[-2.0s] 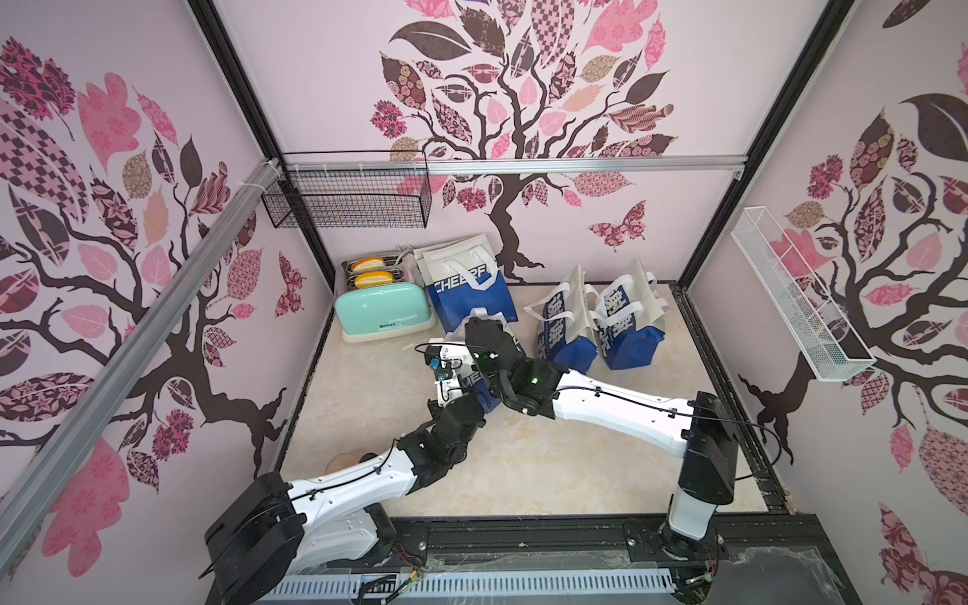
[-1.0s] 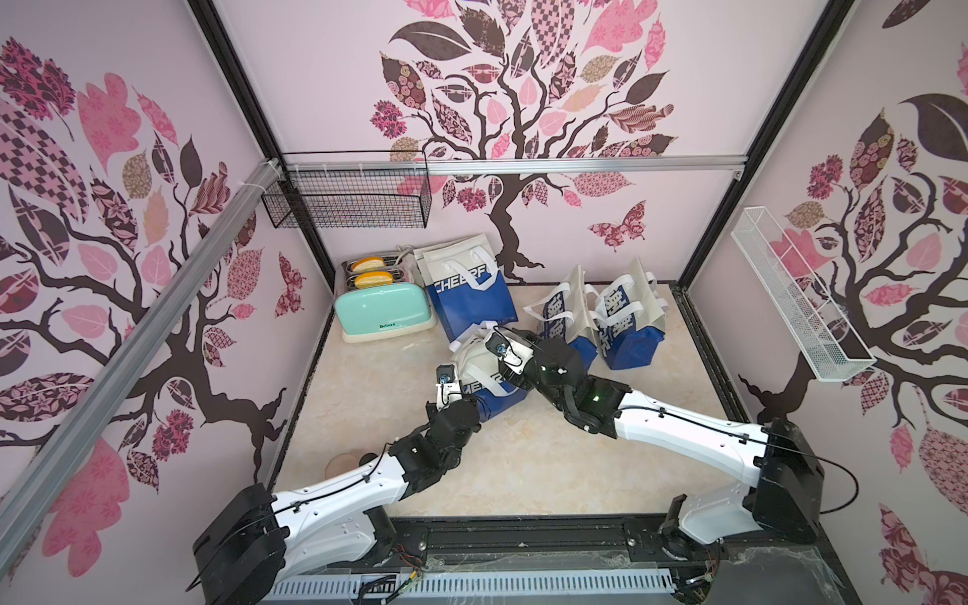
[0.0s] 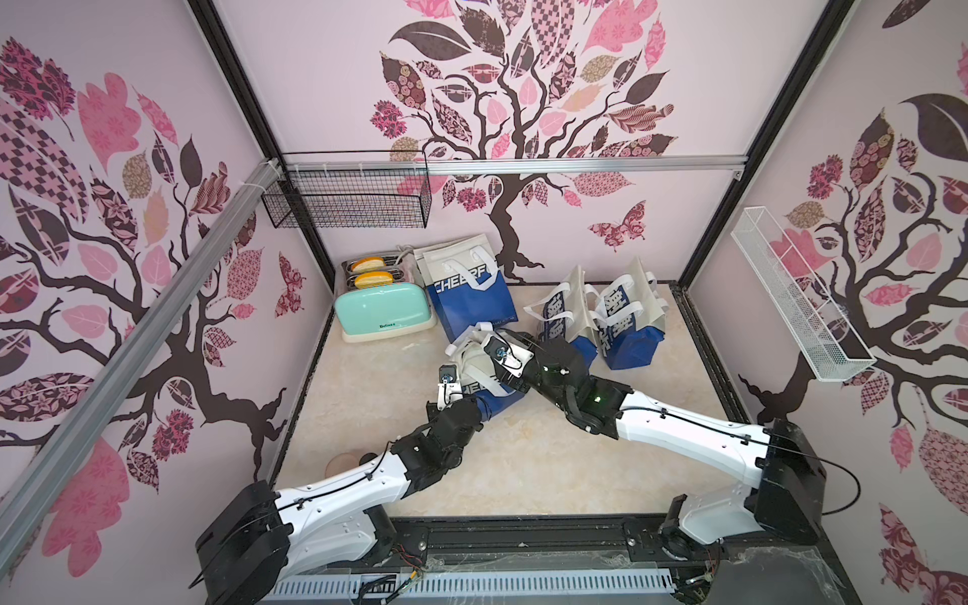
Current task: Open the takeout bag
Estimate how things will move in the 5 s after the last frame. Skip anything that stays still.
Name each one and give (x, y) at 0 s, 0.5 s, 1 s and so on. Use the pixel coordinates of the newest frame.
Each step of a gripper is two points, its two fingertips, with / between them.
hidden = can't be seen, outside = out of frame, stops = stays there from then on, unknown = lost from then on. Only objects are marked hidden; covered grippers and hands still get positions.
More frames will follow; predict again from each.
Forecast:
blue and white takeout bag: (487, 372) (489, 373) (492, 374) (493, 374) (493, 373) (491, 372) (487, 371) (463, 360) (438, 349) (414, 342) (388, 351)
robot's left gripper: (460, 385)/(461, 385) (461, 384)/(462, 384) (466, 382)/(467, 382) (467, 382)/(468, 382) (467, 382)/(468, 382) (468, 380)/(468, 380) (475, 384)/(476, 384) (473, 385)/(474, 385) (433, 378)/(434, 378) (390, 375)/(391, 374) (375, 362)/(376, 362)
robot's right gripper: (492, 357)/(504, 334) (495, 363)/(508, 338) (497, 362)/(512, 336) (487, 361)/(498, 339) (494, 346)/(498, 339) (502, 328)/(502, 327) (492, 303)/(492, 303) (503, 304)/(515, 276) (553, 325)/(586, 302) (564, 345)/(598, 325) (570, 355)/(604, 336)

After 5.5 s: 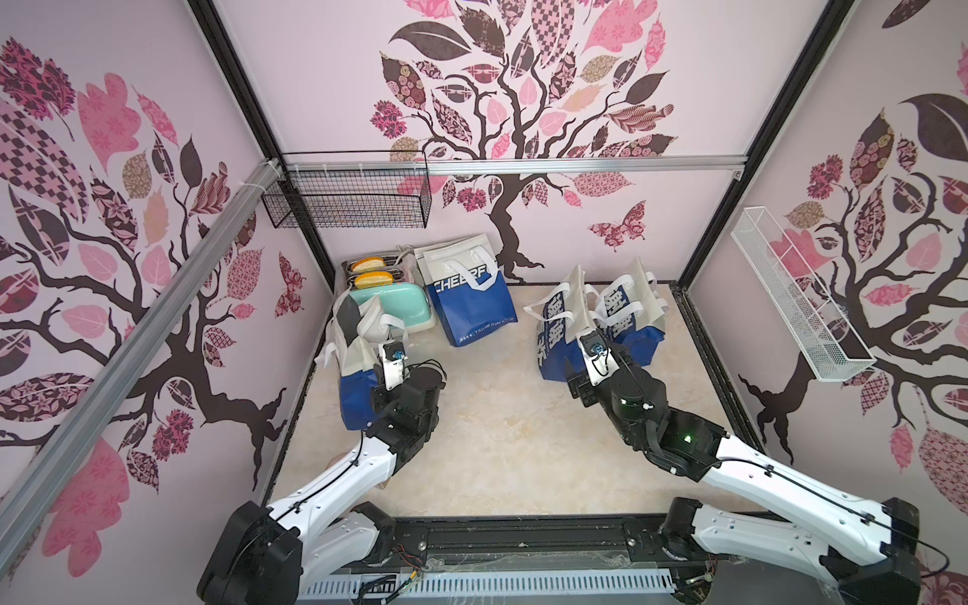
robot's left gripper: (377, 366)/(378, 366) (370, 387)/(384, 381) (384, 399)/(406, 390) (383, 408)/(407, 399) (387, 410)/(417, 401) (413, 393)/(443, 391) (441, 297)/(471, 292) (429, 280)/(455, 275) (423, 270)/(449, 265) (419, 269)/(435, 265) (428, 266)/(435, 264)

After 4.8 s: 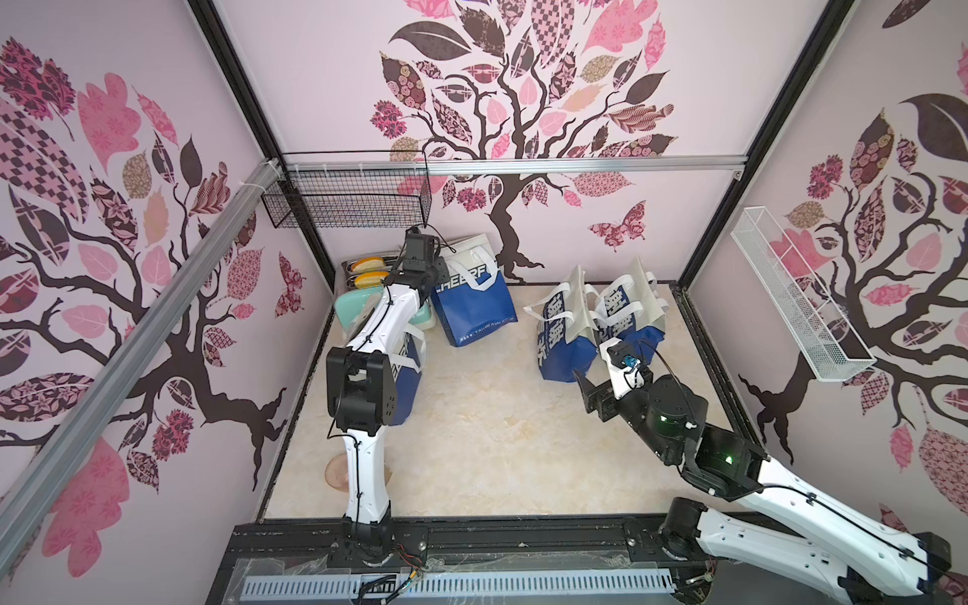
robot's left gripper: (426, 268)/(436, 265) (432, 264)/(434, 263) (444, 273)/(444, 273) (448, 254)/(448, 254) (462, 278)/(463, 278) (456, 298)/(476, 297) (456, 317)/(479, 314) (474, 352)/(502, 353) (558, 386)/(577, 396) (545, 351)/(567, 352) (526, 325)/(552, 325)
robot's right gripper: (575, 370)/(608, 348) (576, 370)/(610, 348) (576, 370)/(609, 349) (577, 372)/(611, 351) (576, 374)/(609, 353) (575, 375)/(608, 354) (575, 378)/(608, 357) (592, 347)/(633, 333) (600, 334)/(645, 323) (606, 342)/(650, 331) (596, 345)/(637, 335)

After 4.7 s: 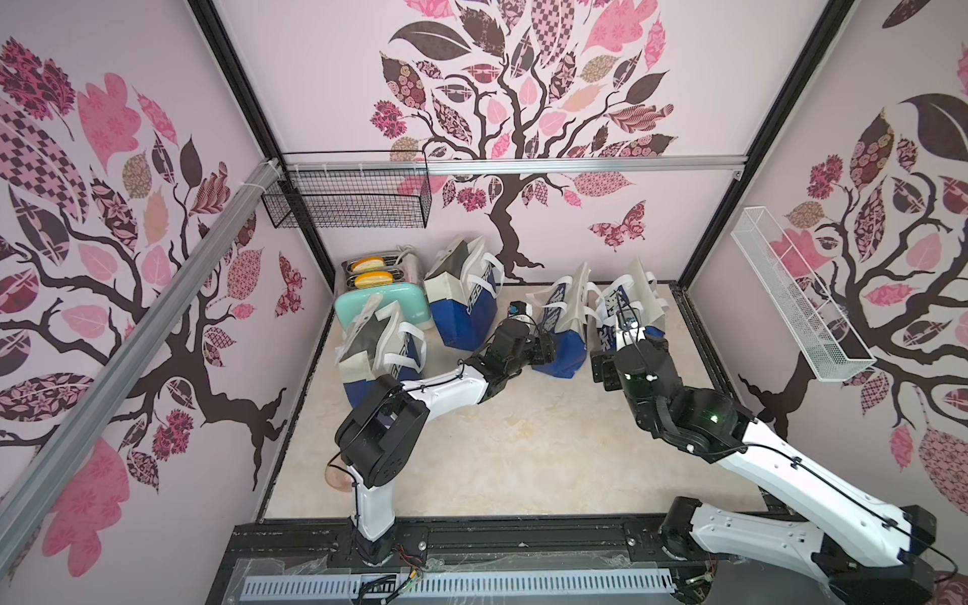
robot's left gripper: (535, 337)/(558, 337) (519, 336)/(544, 338) (542, 374)/(564, 387) (547, 347)/(572, 355) (548, 337)/(572, 342) (553, 332)/(572, 335) (558, 330)/(567, 331) (554, 325)/(569, 326) (559, 322)/(560, 322) stops
robot's right gripper: (598, 344)/(640, 333) (598, 344)/(638, 333) (592, 342)/(621, 320) (585, 330)/(615, 308) (575, 331)/(601, 310) (572, 328)/(597, 308) (561, 332)/(581, 311) (564, 324)/(584, 305) (558, 320)/(578, 300) (548, 312)/(566, 292) (540, 310)/(558, 292)

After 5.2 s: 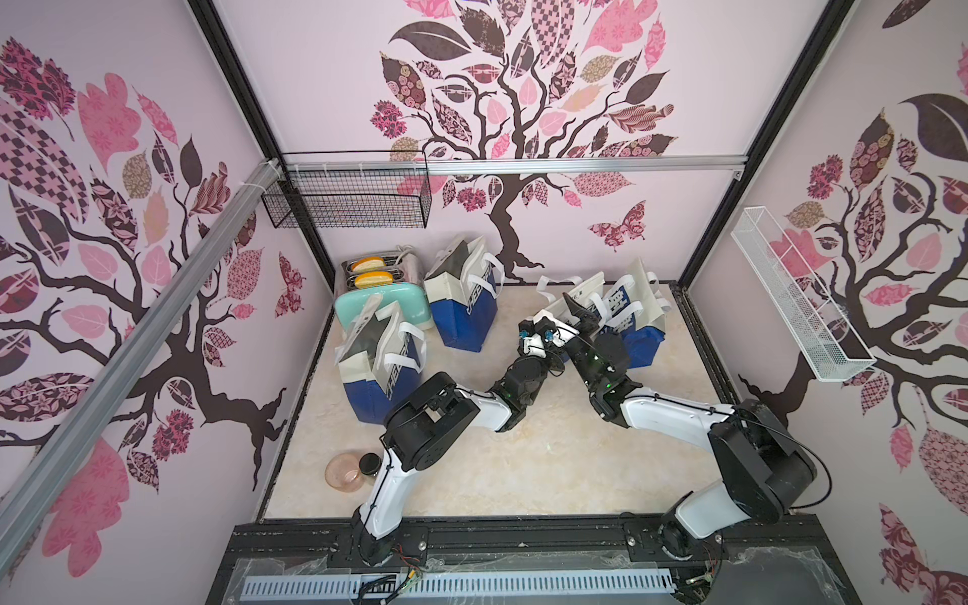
blue and white takeout bag: (566, 319) (546, 320) (520, 321) (517, 333) (517, 333) (516, 332) (514, 332) (510, 334) stops
robot's left gripper: (554, 328)/(555, 328) (555, 326)/(556, 326) (522, 330)/(523, 330) (519, 350)/(519, 350) (521, 350)/(522, 350) (522, 350)/(522, 350) (517, 347)/(517, 347) (516, 348)/(517, 348) (508, 347)/(509, 347) (507, 353)/(508, 353) (509, 355)/(509, 355)
robot's right gripper: (543, 313)/(561, 295) (566, 321)/(587, 302) (549, 344)/(567, 321) (533, 349)/(547, 326) (519, 355)/(531, 333) (516, 344)/(526, 330) (514, 332)/(524, 321) (509, 318)/(515, 313) (513, 302)/(513, 302) (507, 309)/(509, 300) (525, 350)/(538, 329)

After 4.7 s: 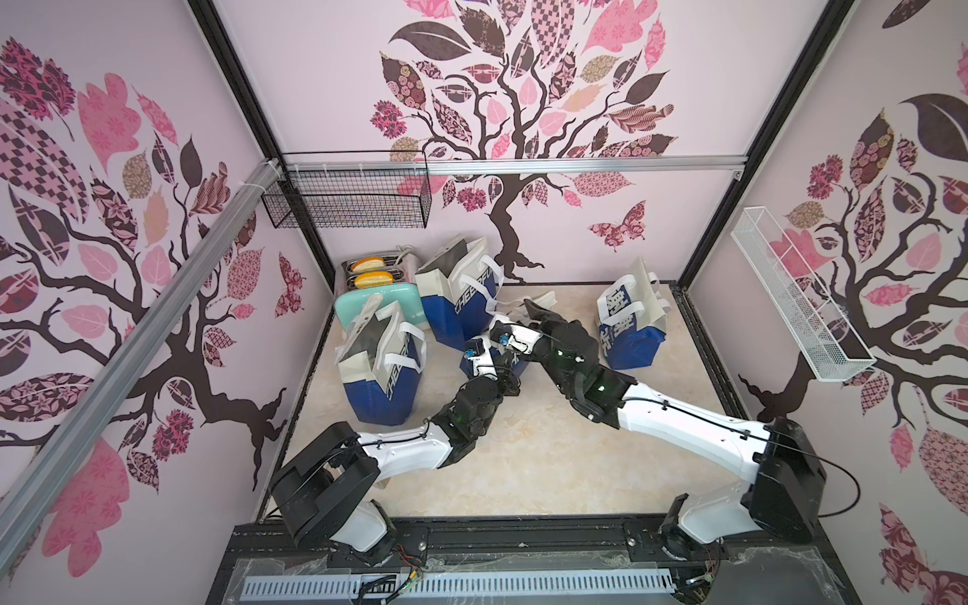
robot's right gripper: (515, 319)/(524, 301) (523, 351)/(537, 330) (520, 333)/(536, 313) (514, 326)/(527, 309) (523, 334)/(537, 314) (521, 341)/(534, 320) (516, 341)/(528, 322) (514, 335)/(527, 316) (509, 329)/(521, 310) (513, 316)/(523, 304) (516, 317)/(520, 311)

